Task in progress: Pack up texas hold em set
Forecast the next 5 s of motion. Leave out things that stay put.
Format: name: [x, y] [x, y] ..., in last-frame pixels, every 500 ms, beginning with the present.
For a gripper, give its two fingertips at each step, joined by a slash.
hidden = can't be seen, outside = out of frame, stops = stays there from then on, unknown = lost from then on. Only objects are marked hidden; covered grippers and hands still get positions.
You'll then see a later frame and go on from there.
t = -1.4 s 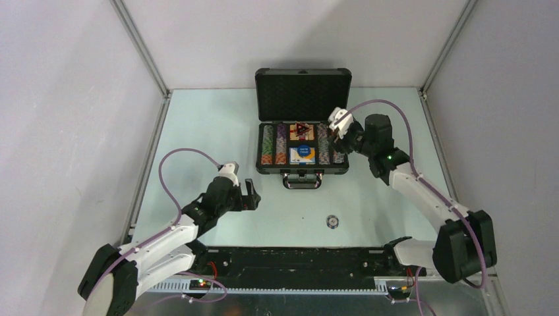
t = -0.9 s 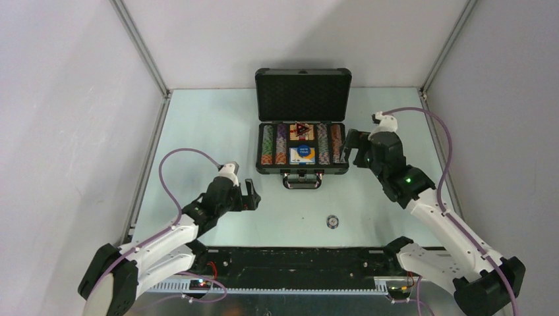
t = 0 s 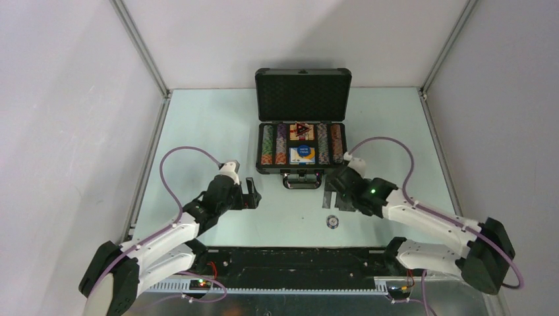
robot's left gripper: [238, 196]/[259, 196] [238, 196]/[259, 195] [238, 196]/[260, 196] [238, 196]/[260, 196] [238, 196]/[260, 196] [238, 196]/[260, 196] [238, 196]/[260, 196] [238, 196]/[260, 196] [240, 196]/[261, 196] [256, 190]/[274, 189] [276, 191]/[288, 187]
robot's right gripper: [327, 202]/[352, 204] [323, 214]/[346, 217] [326, 221]/[343, 223] [327, 223]/[342, 225] [324, 223]/[340, 224] [324, 223]/[337, 224] [325, 222]/[337, 222] [327, 219]/[337, 220] [329, 219]/[339, 219] [327, 215]/[336, 215] [313, 206]/[322, 202]

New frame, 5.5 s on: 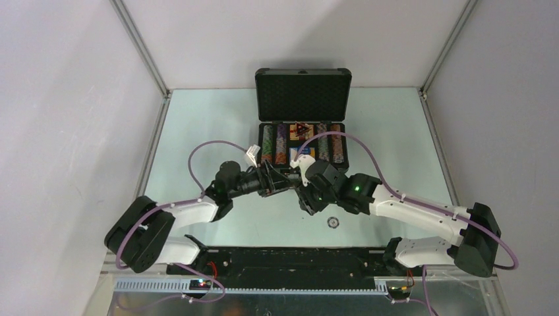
grey and white poker chip: hidden hidden hidden hidden hidden hidden [293, 190] [291, 189] [289, 188] [296, 183] [329, 162]
robot's left gripper: [288, 187]/[296, 183] [295, 191]/[299, 187] [298, 194]/[301, 191] [300, 195]/[302, 194] [301, 194]/[301, 194] [302, 194]/[302, 194] [297, 195]/[297, 195] [290, 187]/[290, 187] [289, 187]/[289, 187] [289, 188]/[288, 188] [277, 183]/[282, 183]
robot's right gripper: [302, 206]/[309, 200] [299, 204]/[306, 196] [300, 201]/[307, 194] [300, 200]/[306, 192] [299, 201]/[305, 193] [296, 203]/[308, 189] [292, 194]/[308, 184] [292, 191]/[301, 189] [289, 189]/[294, 188] [292, 189]/[292, 189] [331, 164]/[331, 164]

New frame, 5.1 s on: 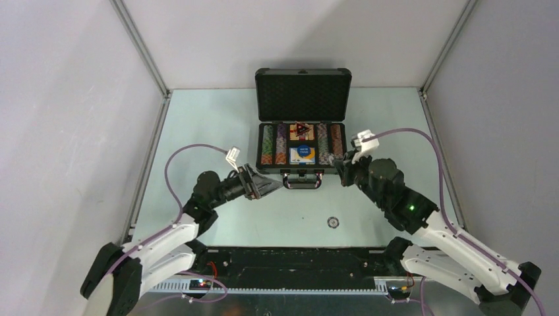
robot's left gripper: [274, 183]/[282, 183] [248, 184]/[266, 184] [238, 185]/[258, 185] stops
robot's right gripper: [334, 160]/[334, 160] [340, 147]/[340, 147] [339, 154]/[339, 154] [340, 157]/[340, 157] [340, 157]/[340, 157] [340, 159]/[340, 159] [340, 158]/[340, 156] [340, 158]/[340, 154] [340, 159]/[340, 155] [338, 158]/[338, 153] [317, 166]/[319, 159]

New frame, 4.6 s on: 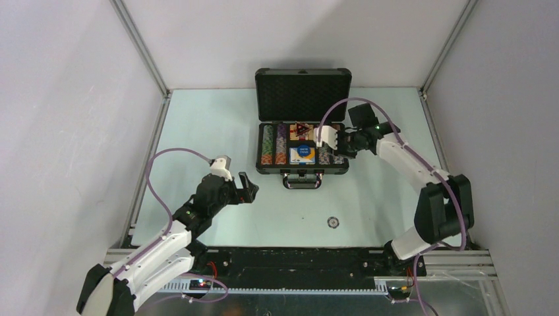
grey and white poker chip: [333, 223] [333, 223] [333, 223] [333, 223] [333, 223] [333, 223] [333, 223] [333, 223] [333, 223] [332, 221] [329, 204]
robot's right gripper: [335, 155]/[335, 150] [309, 169]/[311, 165] [330, 181]/[351, 182] [329, 214]/[350, 219] [324, 220]/[340, 224] [325, 220]/[339, 223] [328, 220]/[341, 223] [328, 221]/[341, 223] [328, 221]/[338, 222] [328, 219]/[338, 221] [327, 206]/[337, 207]

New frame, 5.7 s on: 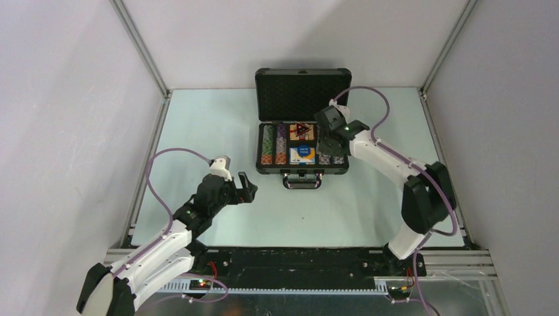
robot's right gripper: [321, 151]/[331, 153] [308, 151]/[317, 151] [306, 152]/[317, 152] [307, 154]/[318, 153] [310, 155]/[319, 154] [310, 157]/[318, 155] [311, 156]/[316, 155] [316, 154]/[321, 153] [320, 155]/[326, 153] [313, 151]/[328, 151] [312, 154]/[329, 153]

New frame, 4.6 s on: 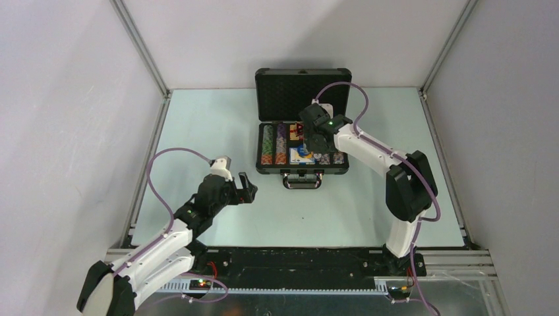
robot's right gripper: [311, 151]/[328, 151] [313, 155]/[329, 154] [318, 155]/[328, 154] [320, 155]/[328, 155] [322, 153]/[325, 153] [321, 154]/[324, 154] [315, 157]/[318, 157] [320, 154]/[320, 154] [343, 127]/[343, 127] [340, 151]/[340, 151] [340, 159]/[340, 159]

